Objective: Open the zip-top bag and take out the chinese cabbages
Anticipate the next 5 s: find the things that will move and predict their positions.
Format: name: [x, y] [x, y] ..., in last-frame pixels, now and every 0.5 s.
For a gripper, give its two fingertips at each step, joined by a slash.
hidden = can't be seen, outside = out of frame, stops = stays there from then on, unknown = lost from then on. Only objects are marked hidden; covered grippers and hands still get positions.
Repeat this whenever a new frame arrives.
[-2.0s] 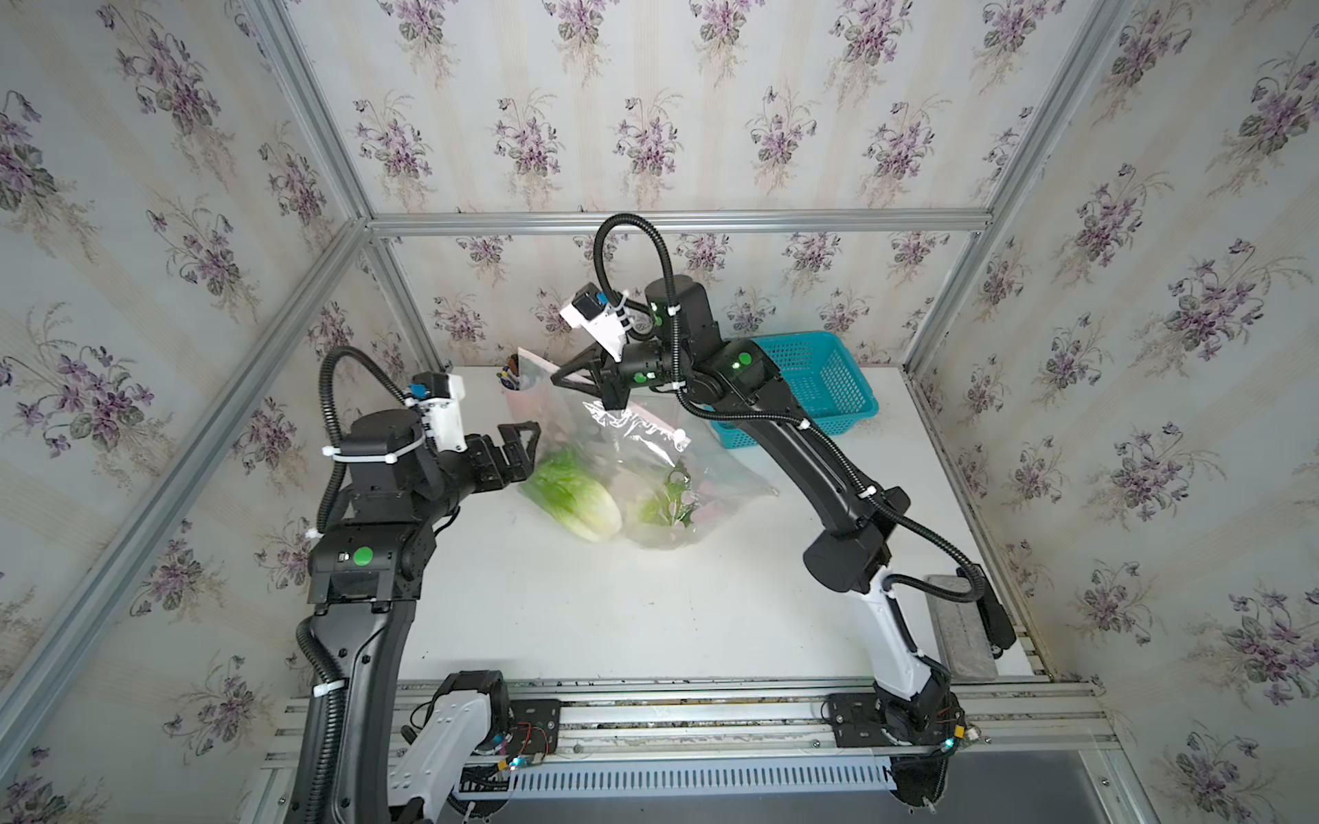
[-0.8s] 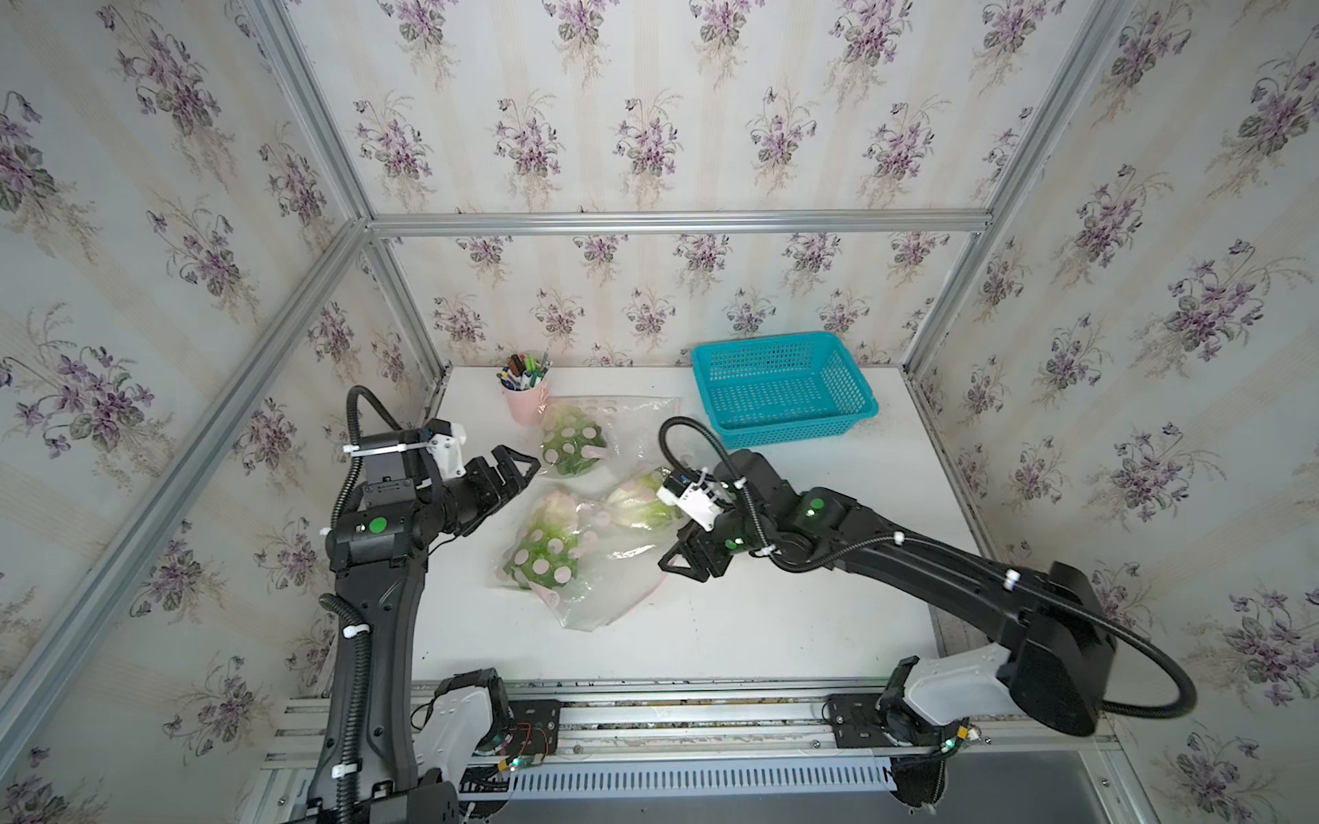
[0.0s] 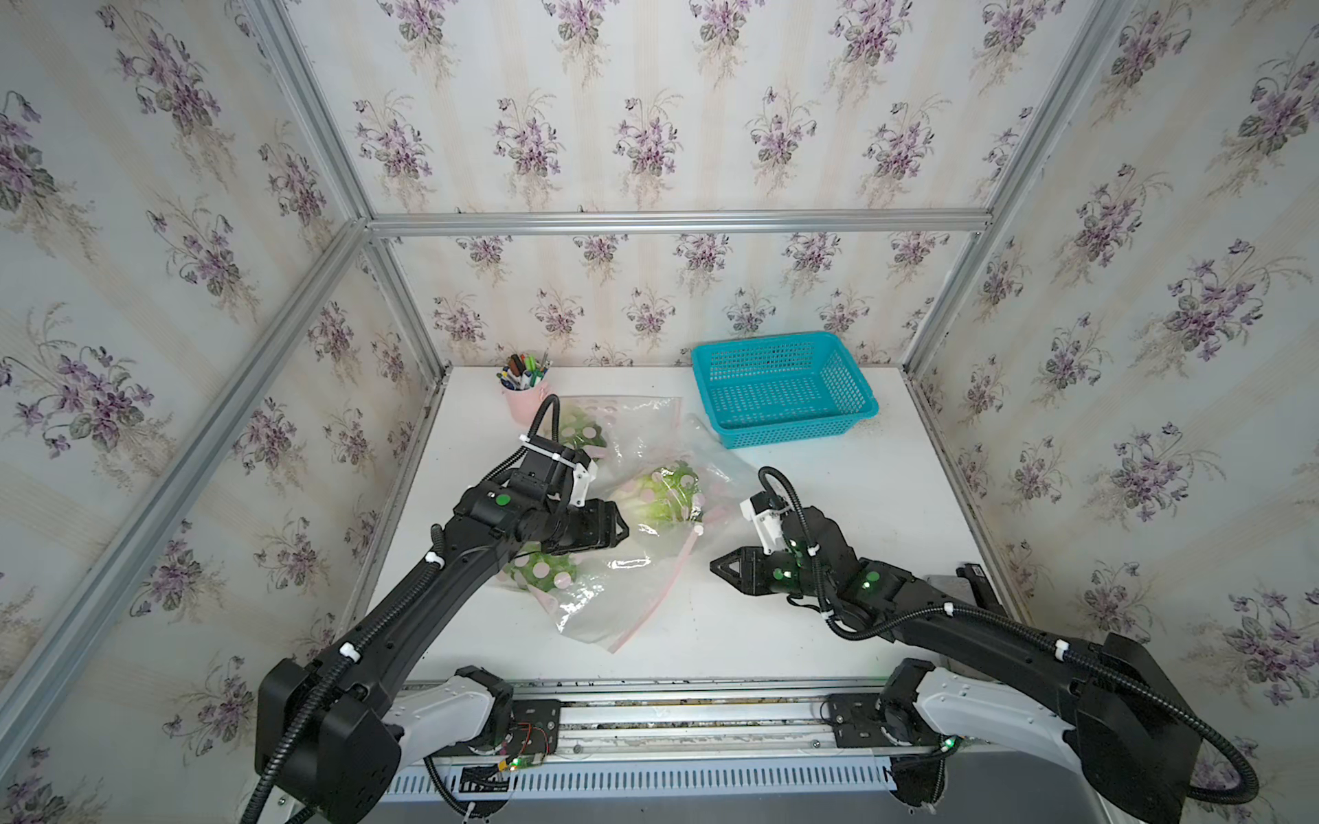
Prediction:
robot's right gripper: [713, 565]/[721, 565] [697, 559]/[708, 561] [690, 559]/[699, 561] [682, 556]/[691, 558] stops

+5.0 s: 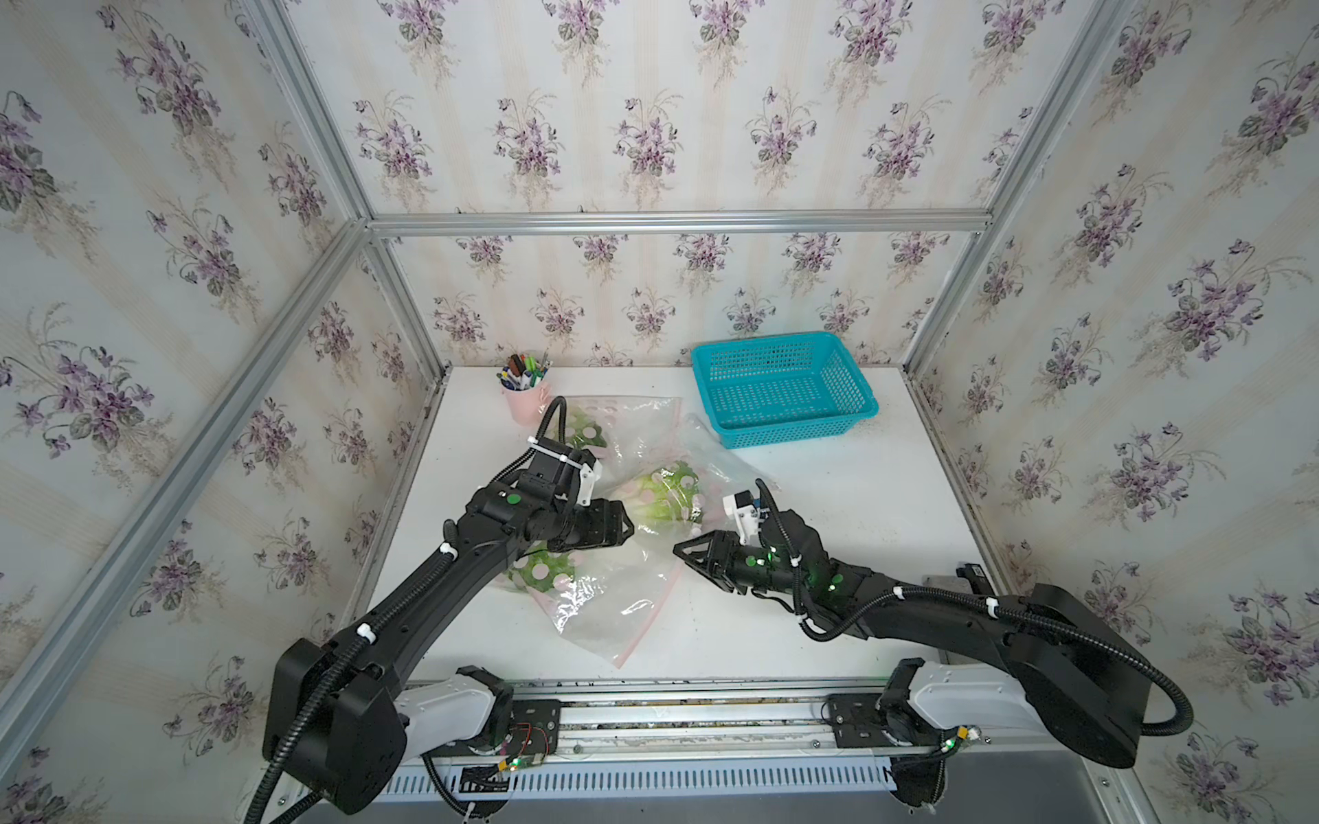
robot's left gripper: [595, 536]/[633, 531] [596, 536]/[633, 531] [601, 538]/[639, 536] [629, 544]/[660, 560] [637, 541]/[670, 559] [635, 534]/[668, 546] [641, 539]/[672, 551] [636, 535]/[664, 545] [641, 533]/[664, 541] [641, 534]/[659, 540] [647, 537]/[648, 537]
robot's right gripper: [676, 550]/[686, 559] [673, 549]/[681, 557] [671, 544]/[672, 545] [669, 527]/[670, 528] stops

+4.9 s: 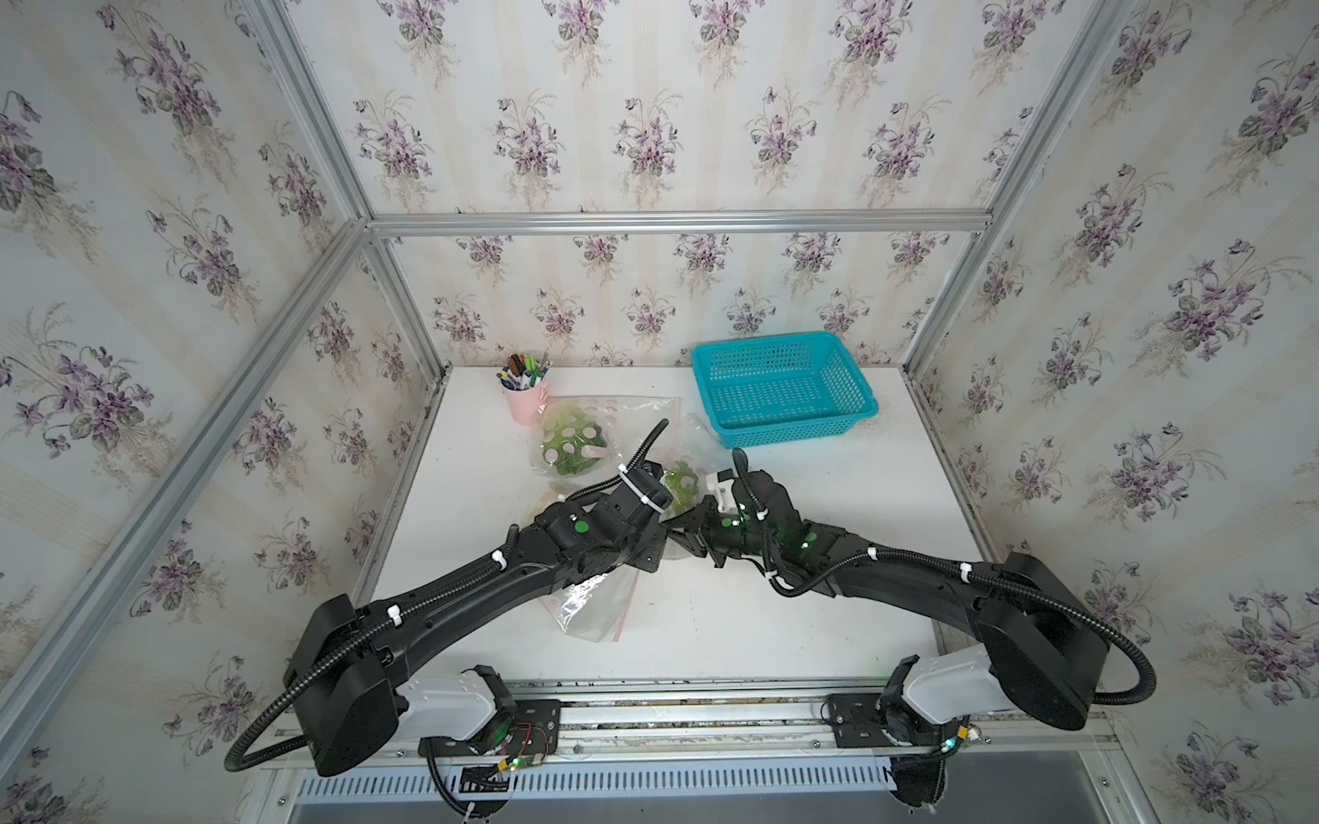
robot's right gripper: [661, 526]/[662, 528] [657, 536]/[667, 546] [654, 538]/[659, 542] [653, 533]/[654, 533] [677, 549]/[678, 550] [693, 558]/[695, 559] [689, 545]/[691, 545] [657, 538]/[659, 538] [663, 554]/[664, 554] [693, 562]/[694, 562] [707, 552]/[708, 552]

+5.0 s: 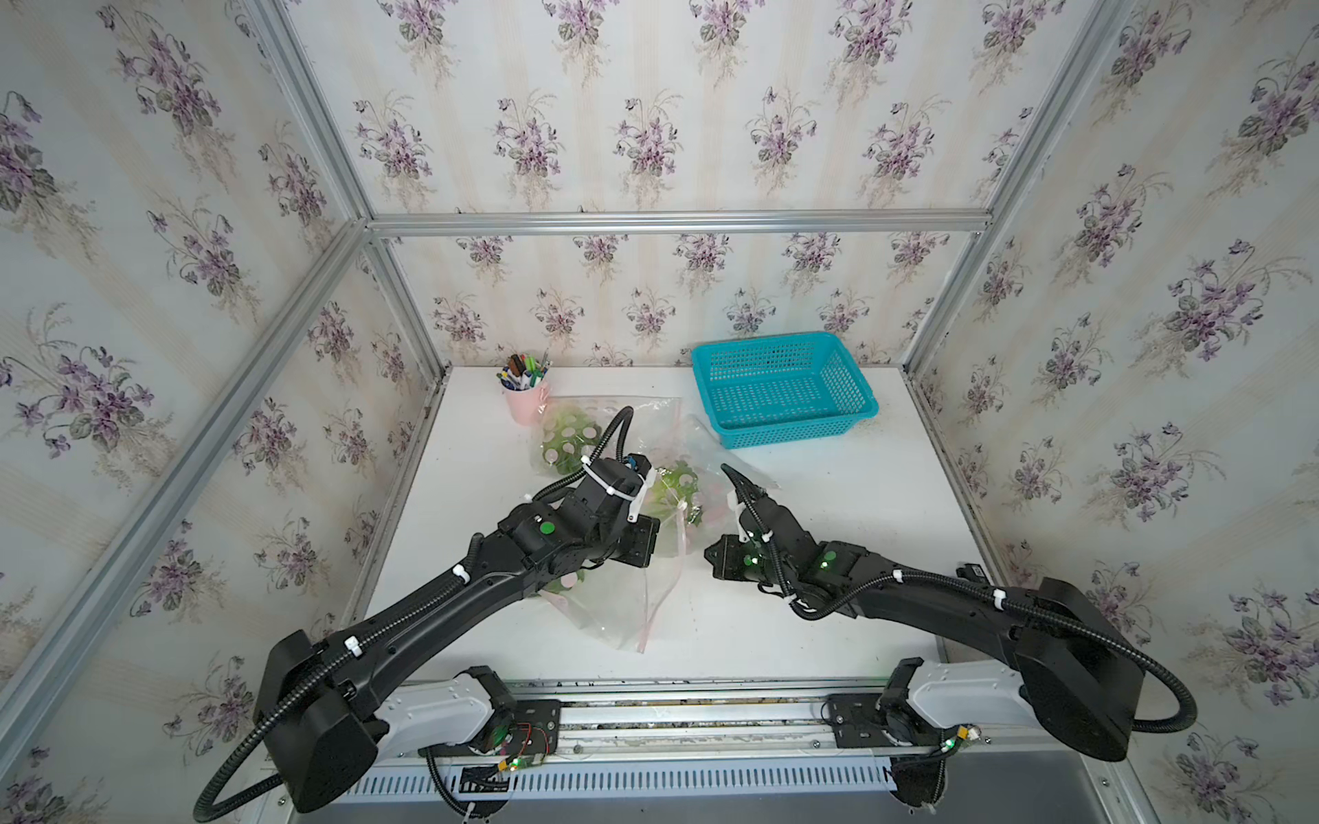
clear zip-top bag with pink dots: [596, 571] [594, 571] [597, 569] [598, 567] [598, 566] [594, 562] [583, 558] stops
robot's left gripper: [652, 536]/[653, 536] [652, 534]/[653, 534] [655, 529]/[656, 529] [656, 528]/[662, 529] [536, 517]/[589, 504] [550, 535]/[566, 527] [556, 534]/[569, 527] [565, 533]/[574, 526] [569, 533]/[578, 527] [570, 531]/[578, 524] [561, 533]/[597, 508]
robot's right gripper: [707, 552]/[708, 552] [669, 537]/[673, 537] [646, 558]/[657, 558] [630, 557]/[649, 557] [631, 557]/[648, 555] [615, 567]/[634, 561] [594, 576]/[615, 569] [577, 574]/[599, 568] [570, 565]/[592, 562] [574, 561]/[580, 560] [583, 561]/[584, 561]

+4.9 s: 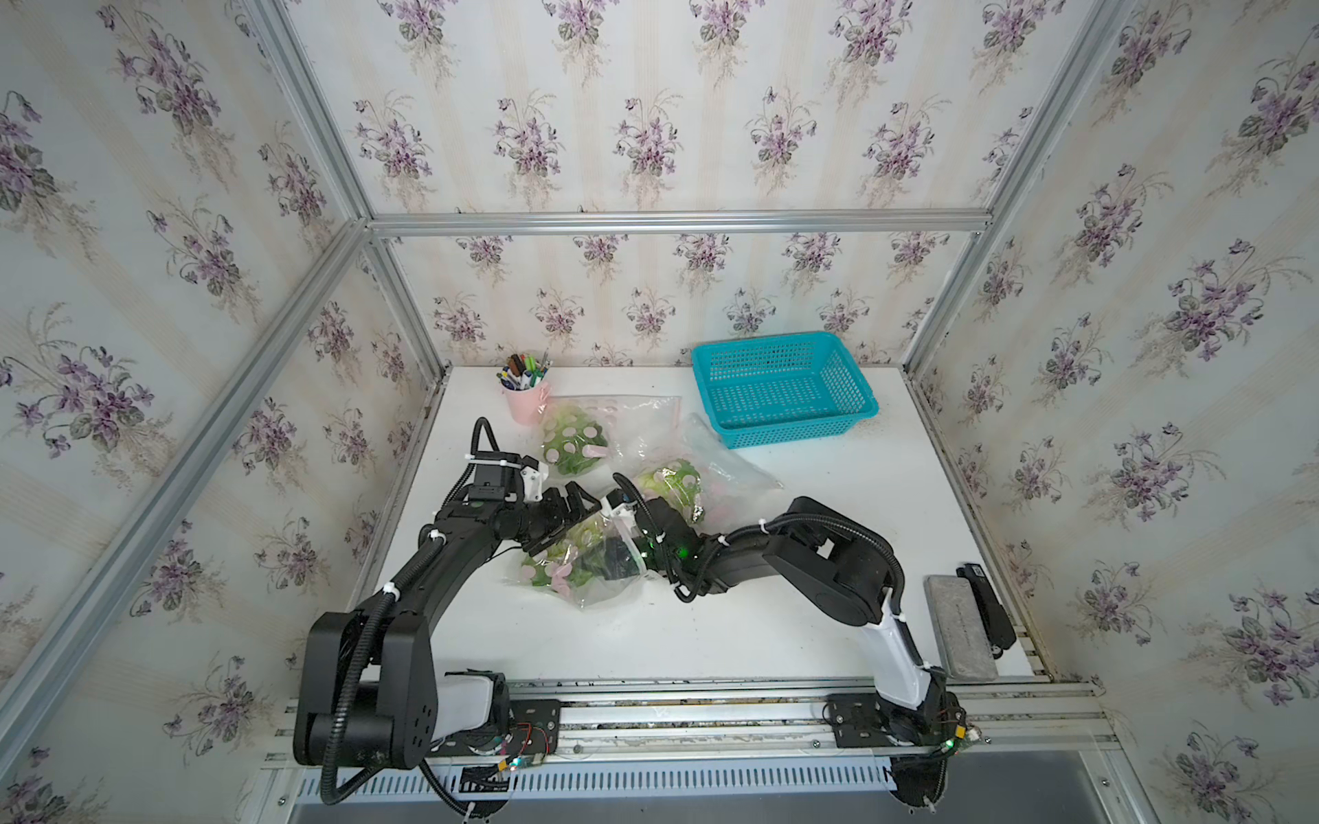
chinese cabbage: [573, 552] [587, 556] [591, 558] [600, 560] [609, 557] [619, 553] [627, 548] [635, 542] [663, 551] [678, 558] [684, 554]
clear zip-top bag with pink dots: [581, 550] [591, 554] [596, 556] [608, 560] [620, 558] [633, 556] [643, 552] [641, 546] [637, 547] [619, 552] [619, 551]
robot's left gripper: [563, 533]/[598, 507] [553, 545]/[590, 520] [570, 530]/[582, 521] [570, 522]/[572, 521] [571, 521]/[572, 520] [568, 532]/[600, 506] [598, 526]/[606, 509] [602, 485]/[603, 484] [565, 494]/[566, 493] [530, 497]/[531, 496] [506, 501]/[527, 488]
robot's right gripper: [580, 561]/[581, 560] [597, 567]/[599, 567] [603, 570]/[604, 569] [611, 576]/[612, 576] [622, 577]/[624, 577] [649, 578]/[650, 578] [647, 562]/[647, 562] [648, 556]/[649, 555] [681, 572]/[682, 571] [702, 580]/[703, 580] [708, 582]/[709, 581]

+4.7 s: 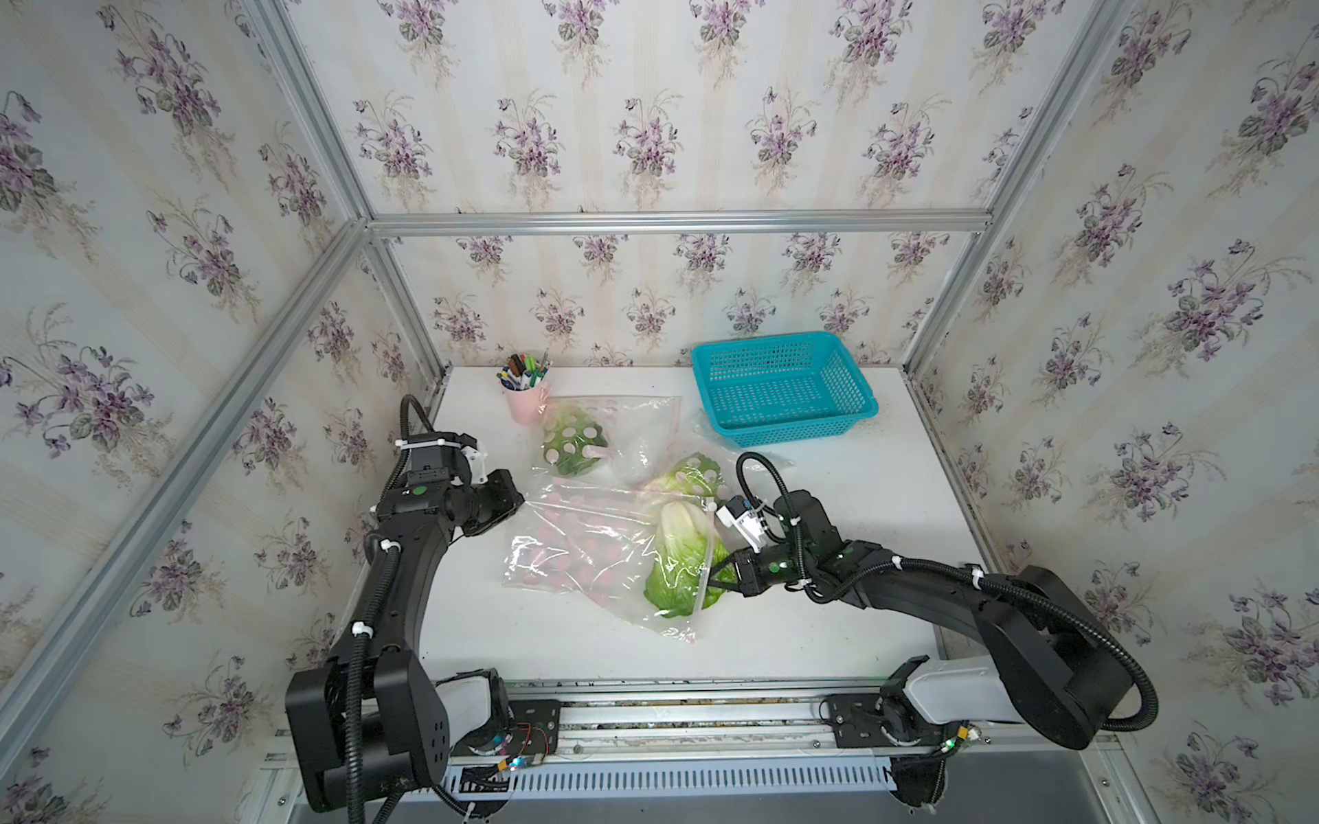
chinese cabbage: [684, 560] [684, 549] [683, 538] [683, 531] [688, 538] [693, 557] [702, 540] [727, 466] [764, 373] [758, 384] [742, 422]
clear zip-top bag with pink dots: [612, 554] [623, 548] [634, 542] [641, 537] [631, 534] [613, 536] [596, 542] [588, 558] [586, 574] [576, 581] [565, 587]
chinese cabbage in clear zip-top bag: [686, 486] [686, 486] [686, 486] [686, 486] [686, 486] [686, 487] [685, 489] [685, 491] [686, 494] [678, 509] [668, 528]
teal plastic basket: [783, 387] [783, 387] [783, 387] [783, 387] [783, 387] [783, 387] [783, 387] [783, 388] [781, 389] [780, 403] [778, 420]
robot's left gripper: [521, 499]/[522, 498] [517, 512]/[555, 486] [570, 568]/[604, 540] [591, 577]/[619, 560] [595, 562]/[596, 561] [538, 530]/[539, 530] [506, 521]/[507, 520] [491, 532]/[535, 508] [500, 519]/[546, 493] stops
robot's right gripper: [706, 578]/[707, 578] [707, 571]/[708, 571] [700, 549]/[701, 548] [700, 545]/[701, 545] [702, 550]/[704, 550] [710, 579]/[711, 578] [722, 577]/[723, 577] [736, 442]/[738, 442] [771, 361]/[773, 360] [787, 400]/[788, 398] [754, 434]/[756, 432]

